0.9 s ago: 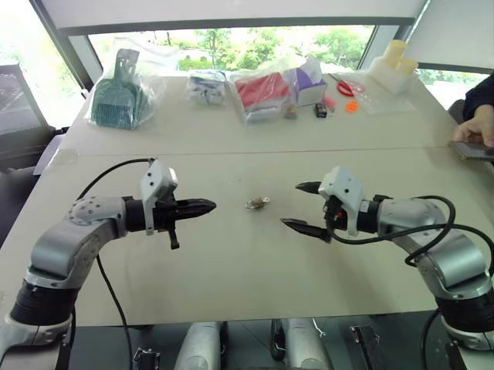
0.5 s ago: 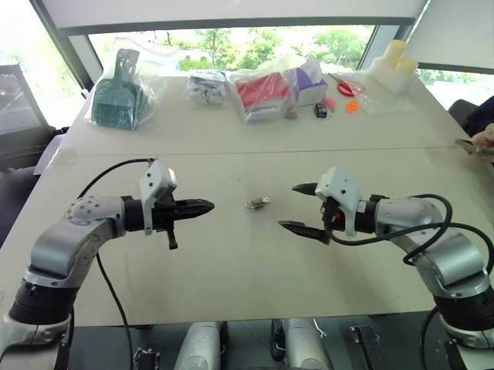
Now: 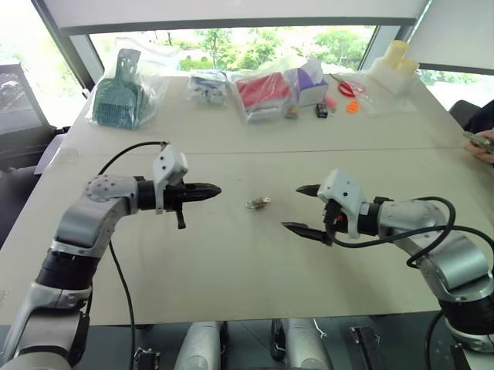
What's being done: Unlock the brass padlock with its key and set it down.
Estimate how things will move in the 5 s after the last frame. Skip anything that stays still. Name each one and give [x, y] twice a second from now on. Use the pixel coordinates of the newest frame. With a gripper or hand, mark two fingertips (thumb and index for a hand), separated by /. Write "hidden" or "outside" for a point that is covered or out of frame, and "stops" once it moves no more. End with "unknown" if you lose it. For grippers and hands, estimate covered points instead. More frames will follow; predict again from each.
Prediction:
brass padlock with key: [257, 203] [257, 203] [257, 203] [257, 202] [257, 196] [257, 190] [257, 188] [254, 188] [252, 188] [251, 187] [248, 185]
smartphone: [481, 142] [479, 148] [477, 154] [478, 149] stops
left gripper: [222, 189]/[222, 191] [245, 185]/[251, 209] [256, 189]/[265, 216] [256, 186]/[264, 213] [257, 185]/[263, 205] [258, 184]/[261, 198] [259, 183]/[260, 195] [257, 183]/[257, 195] [255, 183]/[254, 196] [253, 182]/[252, 195] [251, 179]/[250, 192]
right gripper: [296, 190]/[281, 224] [298, 188]/[282, 221] [299, 189]/[283, 222] [298, 183]/[282, 217] [284, 176]/[274, 209] [270, 168]/[265, 201] [262, 170]/[260, 194] [261, 168]/[261, 198] [259, 165]/[261, 202] [252, 167]/[255, 196] [250, 176]/[253, 187]
human hand: [476, 135]/[465, 146] [476, 140]/[478, 161] [476, 145]/[475, 165] [477, 143]/[467, 154] [477, 143]/[472, 159] [476, 143]/[477, 164] stops

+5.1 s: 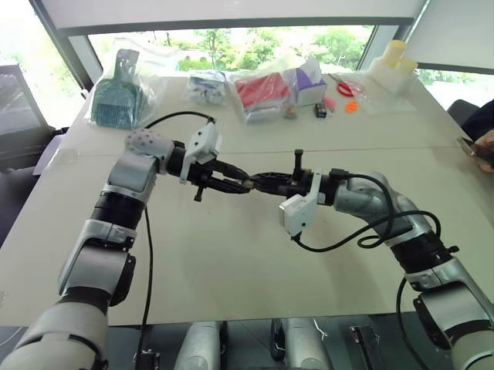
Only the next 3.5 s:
brass padlock with key: [248, 184] [251, 183] [250, 184] [249, 184] [249, 185] [249, 184] [250, 183] [259, 187]
left gripper: [250, 178]/[250, 191] [252, 178]/[252, 190] [252, 178]/[252, 192] [255, 160]/[251, 196] [245, 174]/[244, 182] [246, 186]/[245, 188] [245, 183]/[244, 185] [225, 189]/[225, 191]
right gripper: [250, 178]/[252, 186] [242, 170]/[247, 195] [243, 181]/[245, 185] [245, 180]/[246, 185] [245, 180]/[246, 185] [246, 179]/[248, 186] [245, 179]/[248, 186] [254, 184]/[256, 191]
human hand: [474, 145]/[479, 164] [475, 143]/[479, 165] [473, 147]/[479, 164] [473, 144]/[479, 164] [474, 144]/[479, 165] [475, 143]/[479, 165] [475, 146]/[479, 163] [474, 140]/[463, 151]

